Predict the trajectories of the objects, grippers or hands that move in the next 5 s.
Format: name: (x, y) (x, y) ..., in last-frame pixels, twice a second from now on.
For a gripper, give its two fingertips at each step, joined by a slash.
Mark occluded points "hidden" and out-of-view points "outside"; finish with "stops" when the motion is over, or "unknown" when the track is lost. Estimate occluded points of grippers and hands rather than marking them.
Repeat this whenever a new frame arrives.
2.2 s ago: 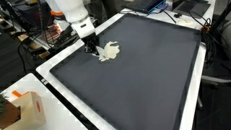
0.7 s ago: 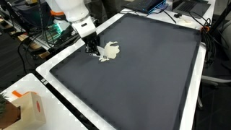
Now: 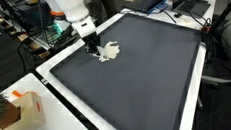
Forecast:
white dough scraper: (98, 52) (98, 52) (98, 52) (98, 52) (98, 52) (98, 52) (99, 51) (100, 46) (102, 41) (104, 33) (105, 33)
gripper: (99, 55)/(99, 55) (99, 55)/(99, 55) (99, 55)/(99, 55) (99, 55)/(100, 55) (100, 55)/(100, 54) (100, 55)/(100, 54) (100, 55)/(100, 54) (100, 54)/(100, 54) (104, 43)/(104, 43) (105, 35)/(105, 34) (105, 35)/(105, 35)

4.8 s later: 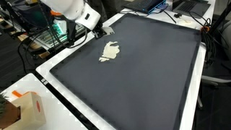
white dough scraper: (104, 32) (105, 35) (105, 39) (104, 43) (105, 43) (104, 42) (103, 43) (100, 46) (97, 50) (97, 47) (96, 45)
gripper: (105, 34)/(105, 34) (106, 37)/(106, 37) (106, 41)/(106, 41) (106, 44)/(106, 44) (105, 44)/(105, 44) (106, 43)/(106, 43) (104, 45)/(104, 45) (102, 49)/(102, 48) (97, 55)/(97, 54) (95, 51)/(95, 51) (97, 49)/(97, 49)

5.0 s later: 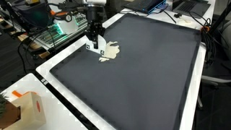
white dough scraper: (96, 45) (98, 43) (99, 43) (100, 42) (100, 39) (101, 34) (101, 30) (100, 26) (102, 29) (106, 40) (106, 46)
gripper: (97, 49)/(97, 49) (99, 47)/(99, 47) (100, 47)/(100, 47) (101, 46)/(102, 46) (102, 44)/(102, 44) (104, 40)/(104, 40) (103, 33)/(103, 33) (103, 30)/(103, 30) (105, 33)/(106, 33) (108, 43)/(108, 43) (108, 50)/(108, 49)

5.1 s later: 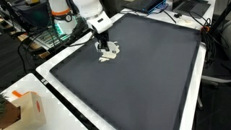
white dough scraper: (106, 47) (109, 48) (113, 50) (114, 50) (111, 51) (106, 51) (103, 51) (102, 51) (107, 51) (113, 52) (117, 52)
large piece of dough: (111, 51) (112, 51) (114, 51) (115, 51) (113, 51) (112, 51) (110, 51) (110, 51) (112, 51) (115, 51) (117, 51)
gripper: (108, 51)/(108, 50) (110, 53)/(110, 52) (115, 53)/(115, 53) (116, 54)/(116, 53) (113, 54)/(113, 54) (108, 54)/(109, 54) (104, 54)/(104, 54) (104, 54)/(104, 54) (109, 54)/(109, 54) (114, 55)/(114, 54) (120, 55)/(120, 54)

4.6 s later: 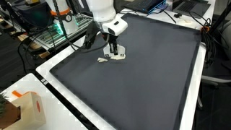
white dough scraper: (114, 52) (117, 52) (116, 52) (112, 53) (113, 52) (118, 52) (124, 51) (125, 51) (124, 50) (124, 49) (123, 42)
large piece of dough: (116, 51) (118, 51) (118, 51) (117, 52) (117, 52) (118, 52) (120, 52) stops
gripper: (116, 55)/(116, 54) (120, 55)/(120, 54) (118, 55)/(118, 55) (113, 56)/(113, 56) (115, 56)/(115, 55) (120, 55)/(119, 55) (126, 55)/(126, 54) (131, 54)/(131, 54) (131, 55)/(131, 54) (126, 53)/(126, 53) (125, 48)/(125, 48)

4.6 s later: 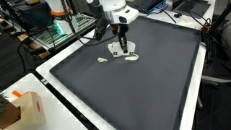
white dough scraper: (124, 49) (123, 40) (122, 31) (121, 23) (122, 21) (123, 18) (123, 18) (122, 19) (123, 27) (123, 34) (121, 38)
gripper: (126, 53)/(126, 52) (125, 46)/(125, 46) (124, 36)/(124, 36) (123, 28)/(123, 27) (123, 26)/(123, 26) (125, 24)/(125, 24) (125, 19)/(125, 19) (125, 22)/(125, 22) (125, 30)/(124, 30) (124, 36)/(124, 35) (122, 40)/(122, 40)

